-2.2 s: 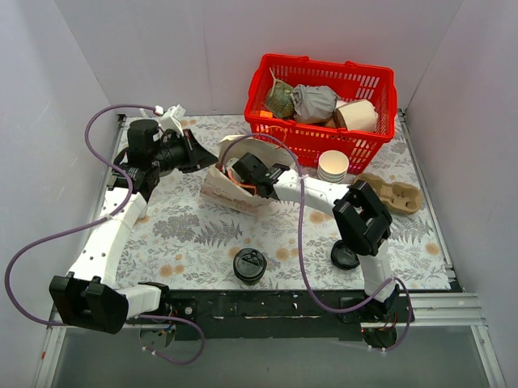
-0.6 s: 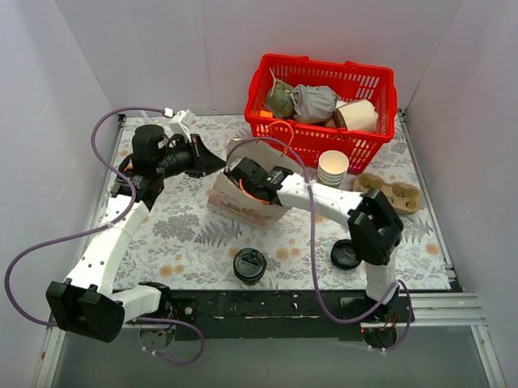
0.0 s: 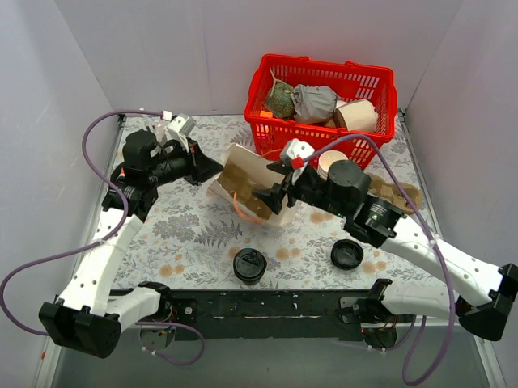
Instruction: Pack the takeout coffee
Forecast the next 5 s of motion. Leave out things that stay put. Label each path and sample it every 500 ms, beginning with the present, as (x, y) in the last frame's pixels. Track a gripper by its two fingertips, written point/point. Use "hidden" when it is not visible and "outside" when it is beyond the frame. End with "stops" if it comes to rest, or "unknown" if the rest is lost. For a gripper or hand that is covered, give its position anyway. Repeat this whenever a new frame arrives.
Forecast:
paper bag with orange handles: (253, 185) (249, 191) (255, 188) (259, 182) (254, 170) stops
brown cardboard cup carrier: (245, 190) (244, 185) (253, 177) (257, 180) (253, 180) hidden hidden hidden hidden hidden hidden
robot's left gripper: (223, 166)/(224, 166) (228, 164)/(229, 165) (234, 155)/(235, 156) (240, 155)/(240, 156) (230, 149)/(231, 149) (199, 157)/(215, 150) (177, 172)/(204, 160) (178, 193)/(204, 183) (179, 196)/(205, 186) stops
robot's right gripper: (252, 189)/(267, 166) (279, 198)/(292, 177) (281, 197)/(291, 179) (277, 191)/(289, 173) (270, 167)/(291, 151) (270, 174)/(294, 153) (274, 252)/(281, 225) (255, 251)/(266, 233) (252, 251)/(261, 235) (251, 251)/(258, 237) (251, 251)/(254, 246)

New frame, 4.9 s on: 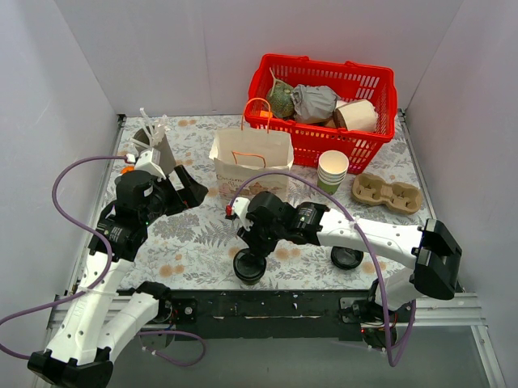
paper bag with orange handles: (253, 169) (253, 169) (253, 169) (253, 169) (253, 169) (252, 167) (241, 158) (239, 161) (241, 172) (262, 198) (287, 209)
green coffee cup with black lid: (249, 266) (248, 267) (256, 247) (281, 247) (287, 246) (293, 239) (305, 221) (312, 212) (313, 208) (319, 206) (323, 206)
robot's left gripper: (181, 196)/(207, 188) (181, 196)/(207, 188) (184, 157)/(212, 153) (232, 110)/(249, 129) (244, 125)/(252, 145) (245, 145)/(245, 146) (232, 125)/(233, 126) (214, 131)/(215, 132) (224, 146)/(225, 147) (271, 191)/(272, 192) (287, 191)/(287, 192)
robot's right gripper: (251, 251)/(254, 245) (252, 250)/(252, 250) (263, 231)/(263, 231) (293, 231)/(293, 231) (299, 231)/(299, 231) (305, 226)/(305, 226) (322, 208)/(322, 208) (330, 203)/(330, 203) (331, 200)/(331, 200) (351, 194)/(351, 194) (346, 198)/(346, 198)

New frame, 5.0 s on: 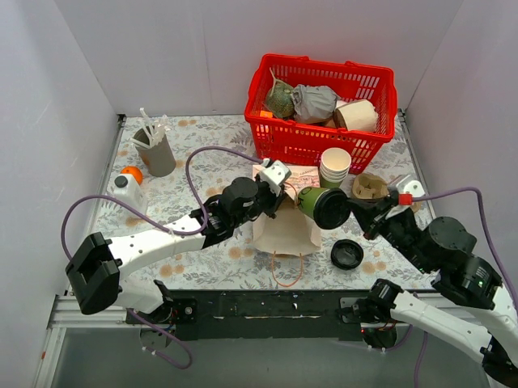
paper bag with orange handles: (287, 209) (288, 208) (290, 209) (291, 210) (293, 211) (295, 212) (296, 213) (296, 214) stops
green coffee cup with black lid: (323, 206) (315, 215) (309, 217) (303, 219) (301, 221) (302, 220) (305, 218) (308, 218) (307, 218) (307, 217) hidden
robot's left gripper: (287, 191)/(287, 192) (290, 179)/(291, 179) (292, 186)/(293, 186) (294, 190)/(295, 191) (294, 192)/(295, 193) (297, 198)/(297, 199) (296, 199)/(297, 201) (294, 205)/(295, 207) (295, 209)/(295, 211) (300, 205)/(300, 206) (299, 208)/(300, 210)
robot's right gripper: (345, 198)/(345, 198) (318, 210)/(318, 210) (312, 213)/(312, 213) (292, 221)/(292, 221) (297, 220)/(297, 220) (301, 214)/(301, 214) (304, 212)/(304, 212) (310, 211)/(310, 211) (307, 211)/(307, 211) (302, 215)/(302, 215) (306, 206)/(306, 206)

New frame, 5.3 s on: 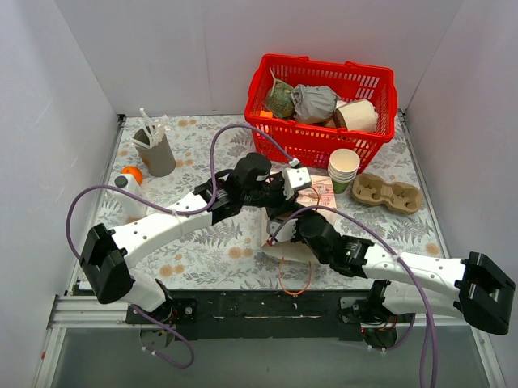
paper bag with orange handles: (299, 217) (301, 213) (303, 208) (305, 202) (307, 198) (303, 197) (301, 192) stops
stack of paper cups: (342, 170) (345, 168) (349, 167) (353, 167) stops
robot's left gripper: (299, 208)/(299, 209) (298, 204)/(299, 205) (302, 194)/(302, 196) (303, 190)/(303, 191) (304, 190)/(304, 191) (294, 193)/(297, 204) (293, 193)/(297, 204) (297, 200)/(297, 201) (298, 199)/(298, 201) (302, 195)/(303, 196) (304, 187)/(304, 188)
robot's right gripper: (306, 205)/(306, 205) (312, 206)/(312, 206) (322, 208)/(322, 208) (319, 206)/(327, 200) (322, 202)/(331, 195) (320, 205)/(326, 197) (321, 190)/(327, 182) (320, 192)/(327, 183) (319, 195)/(327, 185) (316, 211)/(328, 195) (311, 219)/(324, 202)

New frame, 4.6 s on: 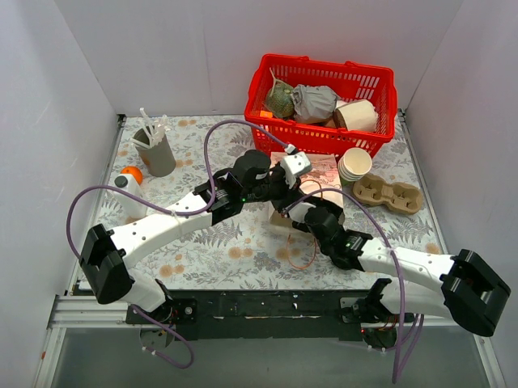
paper bag with orange handles: (305, 192) (300, 192) (298, 194) (297, 196) (295, 197) (295, 197) (293, 197) (291, 196) (290, 195) (291, 197) (292, 202)
robot's left gripper: (302, 195)/(303, 196) (301, 191)/(302, 192) (294, 203)/(295, 204) (280, 195)/(302, 213) (244, 214)/(267, 230) (238, 236)/(263, 244) (250, 219)/(264, 222) (248, 214)/(259, 215) (252, 213)/(254, 213) (250, 209)/(251, 209) (258, 216)/(259, 216)
robot's right gripper: (316, 213)/(328, 198) (308, 214)/(323, 198) (295, 206)/(312, 190) (306, 204)/(326, 190) (308, 210)/(328, 196) (314, 209)/(336, 196) (315, 208)/(337, 198) (315, 211)/(337, 200) (315, 212)/(336, 202) (302, 231)/(315, 212) (290, 266)/(287, 241)

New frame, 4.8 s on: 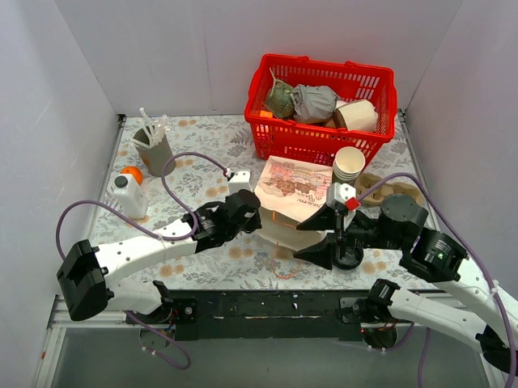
robot's left gripper: (257, 214)/(258, 214) (258, 212)/(260, 212) (257, 214)/(259, 214) (261, 217)/(262, 218) (264, 218)/(265, 218) (266, 221)/(267, 221) (267, 222)/(268, 222) (268, 223)/(269, 224) (265, 224)/(267, 224) stops
robot's right gripper: (292, 253)/(295, 227) (295, 282)/(286, 260) (278, 267)/(279, 256) (293, 235)/(299, 229) (300, 226)/(309, 222) (302, 218)/(321, 216) (302, 210)/(324, 211) (295, 207)/(316, 207) (294, 221)/(315, 216) (294, 219)/(312, 206) (311, 236)/(323, 218)

